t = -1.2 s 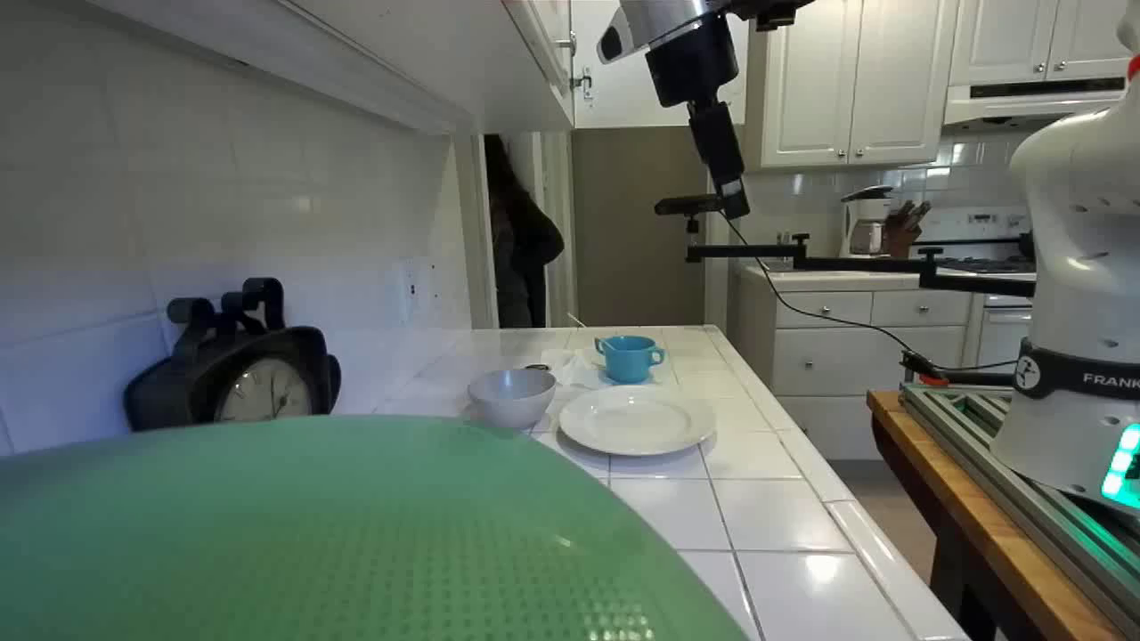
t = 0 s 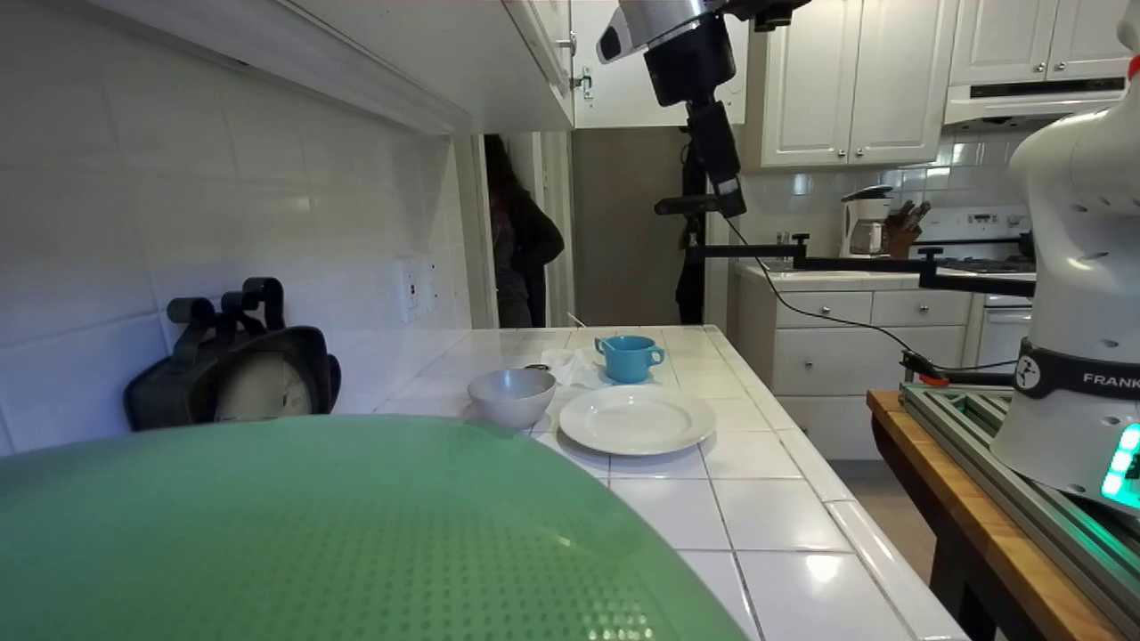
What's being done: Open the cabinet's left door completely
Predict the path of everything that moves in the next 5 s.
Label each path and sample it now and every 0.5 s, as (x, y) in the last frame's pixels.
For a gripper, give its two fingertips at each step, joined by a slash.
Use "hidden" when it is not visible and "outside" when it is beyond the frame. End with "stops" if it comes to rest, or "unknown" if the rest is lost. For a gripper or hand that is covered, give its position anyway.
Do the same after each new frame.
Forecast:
gripper: (723, 192)/(732, 213) (717, 161)/(715, 172) (705, 119)/(709, 102) (675, 103)/(692, 80) (637, 89)/(657, 72) (603, 71)/(625, 59) (597, 69)/(621, 56) (583, 63)/(609, 51) (607, 57)/(641, 43) (597, 45)/(642, 36) (571, 41)/(620, 34)

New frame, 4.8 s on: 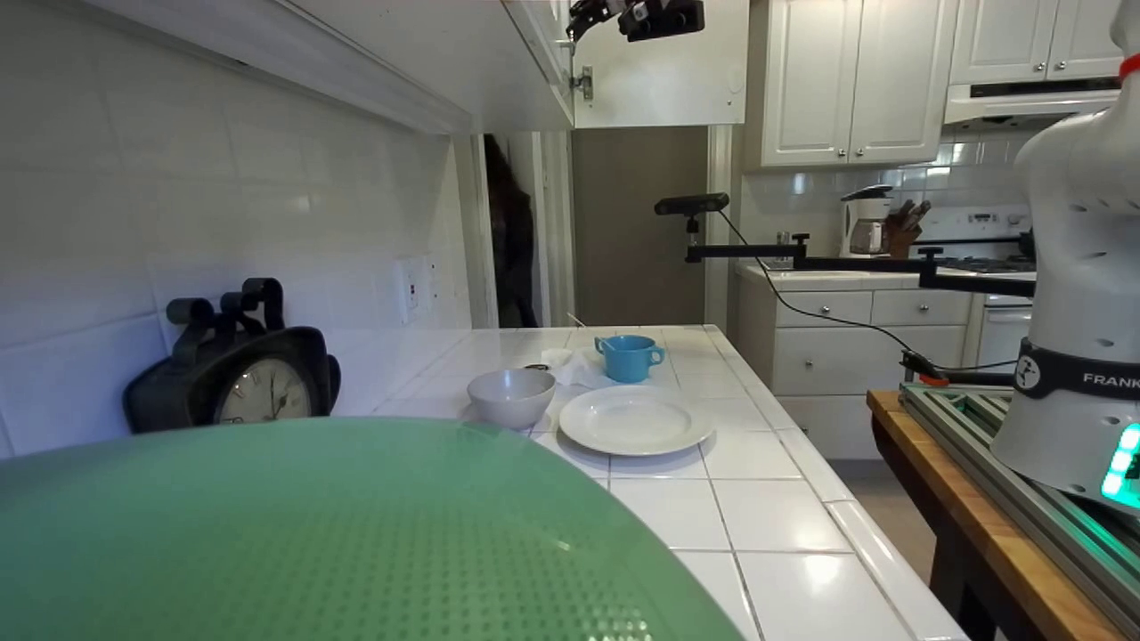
white cabinet door with knob: (540, 32) (540, 32) (540, 32) (540, 32) (540, 32) (540, 32) (542, 32) (550, 32) (565, 31) (584, 27) (598, 25)
gripper: (574, 40)/(622, 32) (571, 41)/(622, 33) (568, 46)/(621, 36) (565, 50)/(603, 43) (566, 48)/(594, 43) (566, 47)/(587, 43) (570, 45)/(582, 44) (581, 43)/(592, 42) (600, 40)/(609, 39) (622, 36)/(630, 35) (653, 30)/(661, 28)

